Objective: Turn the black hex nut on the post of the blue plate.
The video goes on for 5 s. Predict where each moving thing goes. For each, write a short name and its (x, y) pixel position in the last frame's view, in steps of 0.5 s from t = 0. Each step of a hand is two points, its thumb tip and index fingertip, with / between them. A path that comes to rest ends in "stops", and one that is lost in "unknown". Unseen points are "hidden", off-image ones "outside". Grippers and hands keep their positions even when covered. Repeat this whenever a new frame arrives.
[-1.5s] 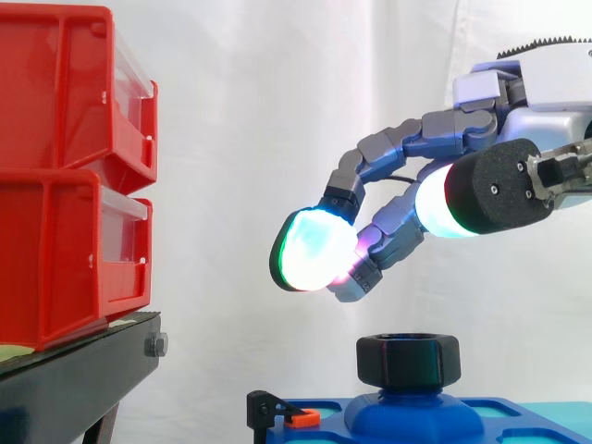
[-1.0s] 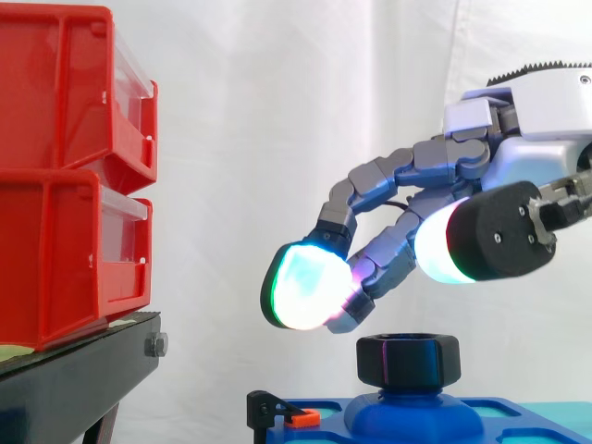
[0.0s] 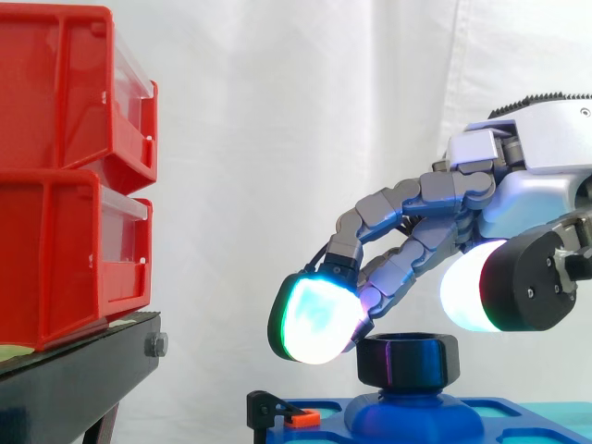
robot hand with glowing fingertips: (445, 298)/(305, 360) (446, 295)/(317, 351) (446, 292)/(328, 342) (426, 238)/(313, 288) (415, 242)/(294, 330) (413, 249)/(288, 358) (422, 260)/(303, 364) (431, 271)/(318, 371) (430, 258)/(323, 355) (414, 211)/(314, 306) (411, 210)/(301, 319)

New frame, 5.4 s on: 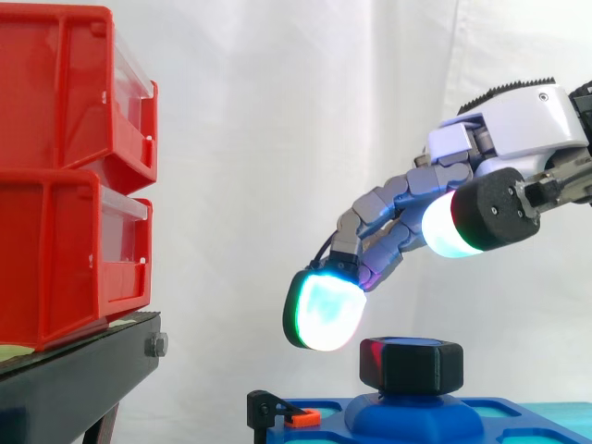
robot hand with glowing fingertips: (426, 233)/(319, 347) (435, 249)/(337, 356) (437, 244)/(343, 345) (425, 218)/(325, 323) (420, 227)/(322, 333) (419, 246)/(325, 352) (418, 262)/(328, 366) (421, 260)/(336, 362) (423, 256)/(341, 355) (405, 215)/(320, 319) (402, 234)/(307, 348)

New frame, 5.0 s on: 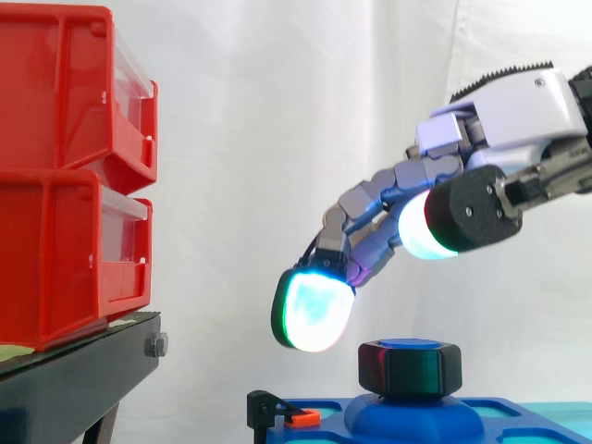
robot hand with glowing fingertips: (402, 234)/(307, 348) (408, 254)/(312, 366) (416, 276)/(320, 385) (423, 285)/(328, 389) (426, 283)/(337, 379) (419, 254)/(331, 350) (406, 232)/(309, 338) (408, 248)/(313, 359) (425, 270)/(329, 377) (433, 271)/(339, 371) (428, 246)/(336, 344)

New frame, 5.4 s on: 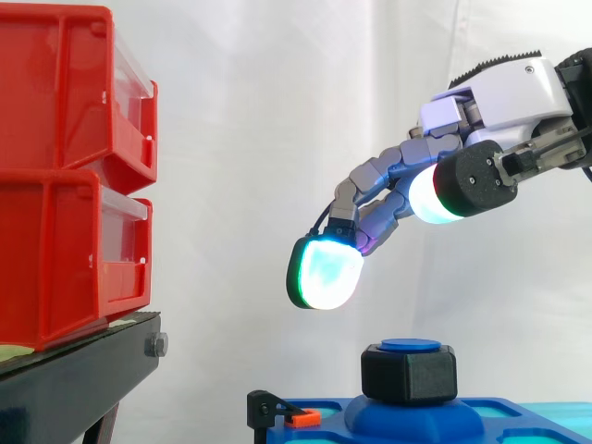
robot hand with glowing fingertips: (413, 202)/(321, 306) (412, 237)/(312, 349) (413, 250)/(312, 364) (419, 264)/(322, 376) (424, 274)/(330, 382) (425, 273)/(333, 376) (426, 269)/(341, 365) (416, 235)/(332, 331) (405, 232)/(323, 331) (397, 262)/(320, 363) (394, 283)/(320, 385)

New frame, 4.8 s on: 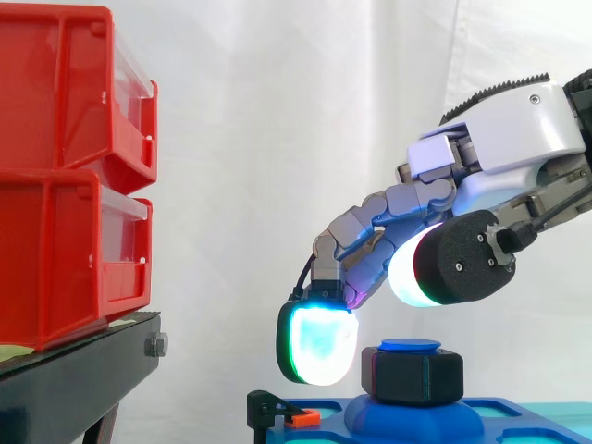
robot hand with glowing fingertips: (393, 280)/(319, 382) (395, 288)/(321, 389) (398, 292)/(327, 392) (400, 290)/(330, 388) (402, 290)/(337, 381) (397, 272)/(333, 361) (390, 250)/(319, 346) (432, 358)/(317, 375) (441, 404)/(320, 391) (442, 406)/(322, 393) (447, 408)/(327, 395)

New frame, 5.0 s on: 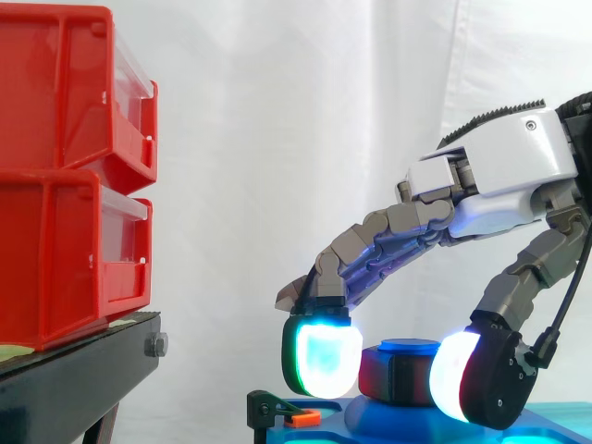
robot hand with glowing fingertips: (447, 408)/(327, 395) (452, 414)/(327, 396) (458, 419)/(328, 397) (460, 423)/(329, 400) (460, 425)/(330, 402) (459, 424)/(330, 403) (450, 398)/(320, 383) (428, 335)/(294, 338) (424, 260)/(290, 286) (500, 137)/(377, 199) (574, 33)/(450, 113)

